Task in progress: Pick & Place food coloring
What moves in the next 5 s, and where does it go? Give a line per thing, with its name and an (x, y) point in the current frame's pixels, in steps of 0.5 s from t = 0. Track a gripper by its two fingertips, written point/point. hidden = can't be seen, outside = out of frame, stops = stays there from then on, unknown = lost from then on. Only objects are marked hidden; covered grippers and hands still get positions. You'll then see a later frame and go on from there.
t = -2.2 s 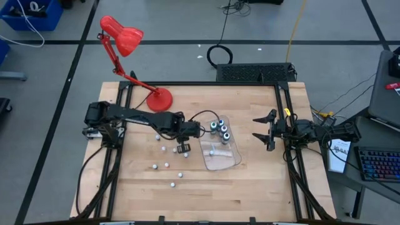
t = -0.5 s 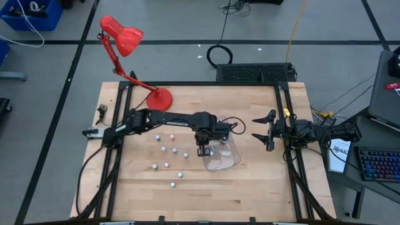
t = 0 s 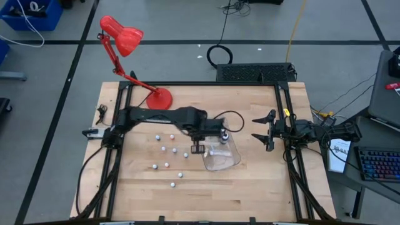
robot's left gripper: (200, 134)/(200, 135) (187, 148)/(187, 151) (185, 149)/(186, 159) (187, 151)/(187, 159) (187, 150)/(187, 157) (188, 152)/(188, 158) (187, 153)/(188, 158) (189, 152)/(189, 154) (203, 139)/(204, 142) (218, 144)/(218, 146) (224, 156)/(224, 158)

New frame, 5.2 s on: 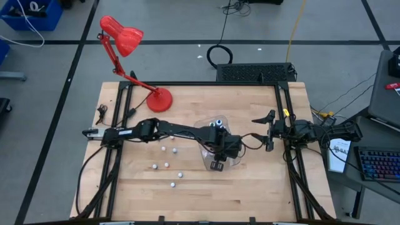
robot's left gripper: (226, 156)/(225, 158) (225, 157)/(225, 159) (225, 155)/(224, 161) (215, 148)/(214, 155) (196, 137)/(197, 143) (175, 130)/(178, 135) (172, 131)/(176, 134) (172, 134)/(176, 137) stops

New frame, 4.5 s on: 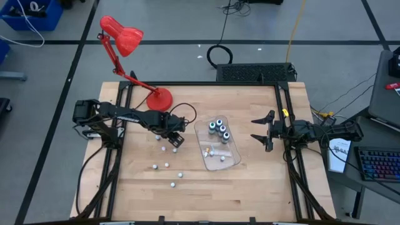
robot's left gripper: (170, 133)/(175, 138) (171, 135)/(175, 139) (171, 135)/(175, 139) (171, 135)/(175, 138) (173, 134)/(175, 136) (188, 121)/(189, 123) (206, 135)/(207, 138) (208, 137)/(208, 140) (211, 137)/(212, 139) (212, 138)/(212, 140) (212, 142)/(212, 144)

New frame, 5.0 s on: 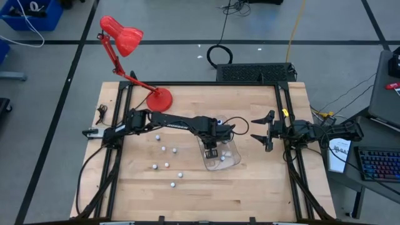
robot's left gripper: (212, 142)/(212, 144) (211, 142)/(212, 148) (212, 139)/(213, 147) (201, 131)/(203, 139) (183, 142)/(184, 149) (175, 142)/(177, 148) (154, 133)/(160, 135) (153, 132)/(160, 135) (154, 136)/(160, 139) stops

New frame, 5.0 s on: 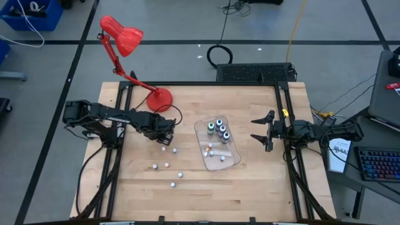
robot's left gripper: (155, 136)/(160, 139) (158, 135)/(159, 136) (189, 126)/(190, 128) (217, 137)/(217, 139) (219, 142)/(220, 144) (220, 145)/(220, 147) (217, 149)/(218, 151) (217, 149)/(217, 153) (217, 148)/(218, 153) (219, 146)/(220, 152) (203, 136)/(204, 142)

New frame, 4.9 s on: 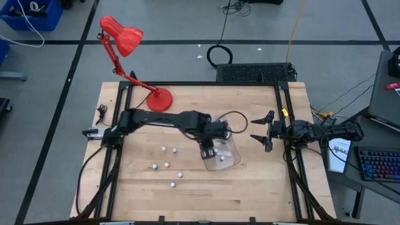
robot's left gripper: (208, 140)/(209, 145) (183, 143)/(186, 148) (174, 144)/(177, 148) (173, 132)/(177, 136) (174, 141)/(178, 146) (174, 142)/(179, 148) (172, 146)/(177, 152) (172, 146)/(177, 152) (173, 147)/(176, 151) (175, 148)/(176, 150) (198, 129)/(199, 131)

